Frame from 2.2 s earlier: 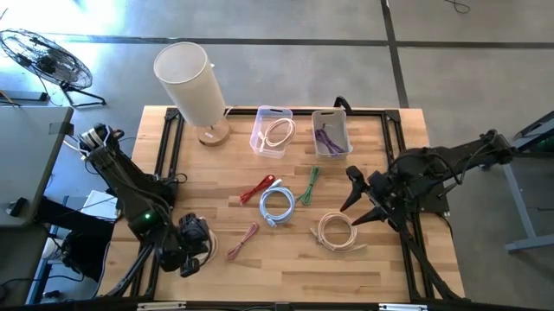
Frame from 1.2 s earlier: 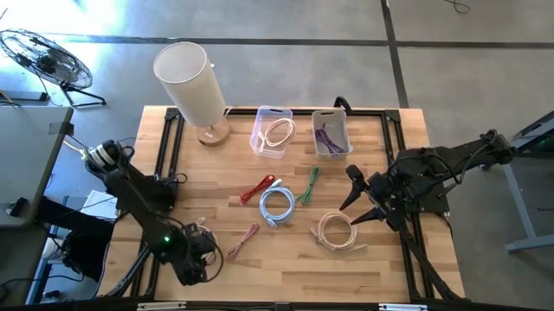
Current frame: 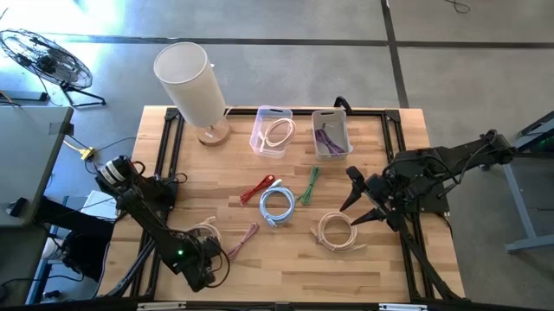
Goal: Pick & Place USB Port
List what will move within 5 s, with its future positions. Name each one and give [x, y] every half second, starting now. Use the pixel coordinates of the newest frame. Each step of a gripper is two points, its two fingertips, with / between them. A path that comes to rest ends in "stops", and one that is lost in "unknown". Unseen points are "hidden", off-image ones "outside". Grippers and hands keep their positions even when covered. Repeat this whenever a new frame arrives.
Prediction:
white coiled cable: [204, 238] [237, 195] [270, 139] [278, 124] [279, 119] [278, 122] [277, 122] [277, 123] [276, 127] stops
robot's left gripper: [208, 257]/[209, 259] [246, 213]/[247, 215] [267, 158]/[268, 160] [285, 129]/[285, 131] [284, 133]/[284, 134] [281, 134]/[281, 136] [280, 133]/[281, 135] [279, 133]/[279, 135] [280, 142]/[280, 144] [278, 139]/[279, 143] [281, 137]/[283, 145]
robot's right gripper: [351, 224]/[341, 212] [358, 231]/[347, 219] [370, 223]/[358, 211] [368, 216]/[357, 203] [361, 210]/[352, 197] [361, 210]/[352, 197] [359, 208]/[351, 195] stops

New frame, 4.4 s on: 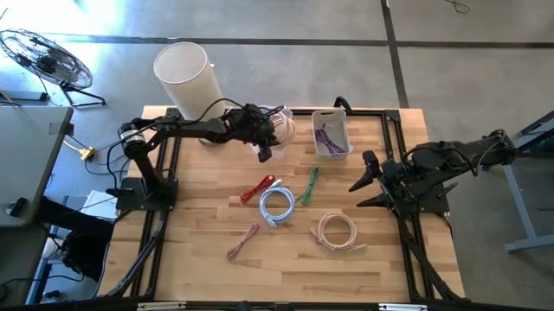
robot's left gripper: [279, 140]/[279, 142] [279, 138]/[281, 145] [293, 145]/[292, 153] [286, 173]/[283, 183] [262, 189]/[262, 200] [254, 195]/[255, 207] [255, 196]/[257, 207] [256, 200]/[257, 212] [255, 199]/[256, 210] stops
robot's right gripper: [357, 205]/[349, 192] [357, 205]/[350, 192] [357, 206]/[350, 194] [356, 205]/[350, 192] [338, 196]/[334, 183] [331, 181]/[328, 174] [329, 188]/[324, 183] [316, 188]/[310, 181] [314, 191]/[308, 185] [317, 193]/[311, 188] [312, 189]/[306, 185]

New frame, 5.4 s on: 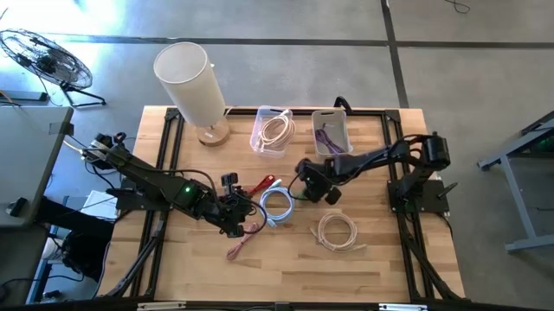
green bundled cable: [308, 184] [308, 181] [315, 163] [322, 139] [326, 131] [328, 135] stops
robot's left gripper: [252, 197]/[253, 208] [252, 197]/[254, 208] [253, 195]/[254, 206] [254, 185]/[257, 196] [253, 188]/[256, 199] [252, 192]/[254, 203] [251, 197]/[253, 208] [239, 228]/[239, 238] [244, 252]/[247, 261] [241, 248]/[246, 256] [236, 242]/[242, 250]
robot's right gripper: [312, 188]/[307, 182] [316, 185]/[316, 185] [314, 177]/[314, 177] [324, 136]/[324, 136] [329, 132]/[329, 132] [332, 131]/[335, 128] [324, 144]/[327, 136] [333, 148]/[335, 140] [337, 156]/[338, 148] [336, 166]/[337, 158] [337, 176]/[336, 167]

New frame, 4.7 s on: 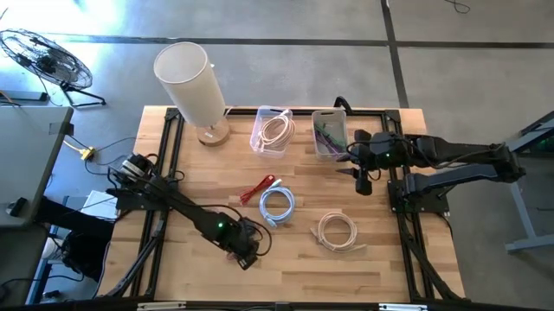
pink bundled cable: [242, 242] [242, 242] [242, 242] [242, 242] [246, 236] [261, 211] [287, 182] [299, 175] [303, 175] [306, 169] [308, 171]
robot's left gripper: [239, 244]/[245, 252] [236, 242]/[242, 250] [237, 242]/[242, 250] [238, 244]/[243, 252] [241, 243]/[241, 243] [261, 204]/[262, 204] [289, 182]/[289, 182] [298, 177]/[298, 178] [302, 176]/[302, 177] [305, 173]/[305, 174] [304, 172]/[305, 174]
robot's right gripper: [336, 171]/[336, 162] [337, 177]/[336, 169] [337, 177]/[336, 168] [337, 177]/[336, 168] [334, 175]/[334, 167] [337, 176]/[334, 166] [329, 174]/[325, 164] [323, 174]/[319, 158] [311, 180]/[306, 163] [306, 183]/[301, 166] [303, 172]/[303, 170]

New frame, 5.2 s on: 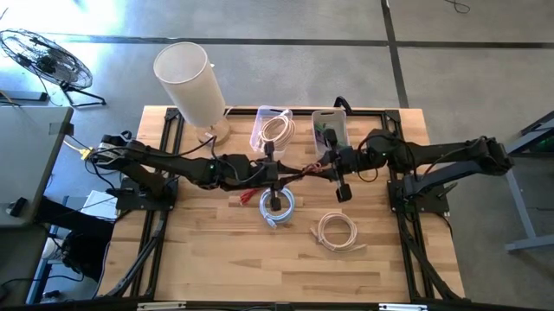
pink bundled cable: [308, 171] [319, 166] [329, 141] [328, 136] [329, 141] stops
robot's left gripper: [304, 173]/[305, 175] [304, 170]/[304, 172] [293, 168]/[293, 170] [285, 175]/[285, 177] [276, 183]/[276, 185] [264, 183]/[264, 185] [251, 187]/[251, 190] [258, 191]/[256, 205] [269, 207]/[261, 217] [270, 213]/[260, 221] [261, 221]/[260, 222]
robot's right gripper: [305, 172]/[304, 171] [317, 166]/[317, 165] [332, 135]/[333, 134] [329, 136]/[330, 135] [328, 136]/[331, 132] [314, 149]/[315, 145] [315, 164]/[314, 160] [320, 182]/[318, 178] [325, 193]/[324, 189] [327, 199]/[326, 195] [326, 203]/[324, 198]

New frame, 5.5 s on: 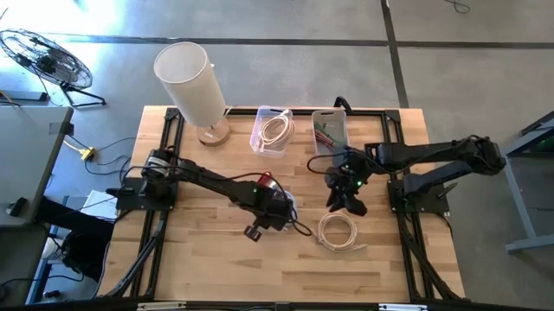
light blue coiled cable: [279, 205] [284, 173] [300, 121] [301, 97] [289, 109] [281, 119] [279, 127] stops
robot's left gripper: [273, 221]/[272, 223] [280, 201]/[279, 202] [302, 134]/[302, 136] [304, 114]/[304, 116] [290, 121]/[290, 122] [288, 131]/[289, 133] [293, 136]/[294, 137] [285, 135]/[287, 138] [284, 133]/[288, 139] [289, 127]/[292, 134] [276, 153]/[276, 162]
robot's right gripper: [330, 211]/[327, 207] [334, 217]/[331, 212] [346, 197]/[344, 191] [356, 186]/[354, 180] [356, 186]/[354, 180] [357, 187]/[355, 181] [358, 188]/[356, 182] [358, 190]/[357, 184] [358, 189]/[356, 184] [358, 191]/[355, 185] [360, 195]/[358, 189]

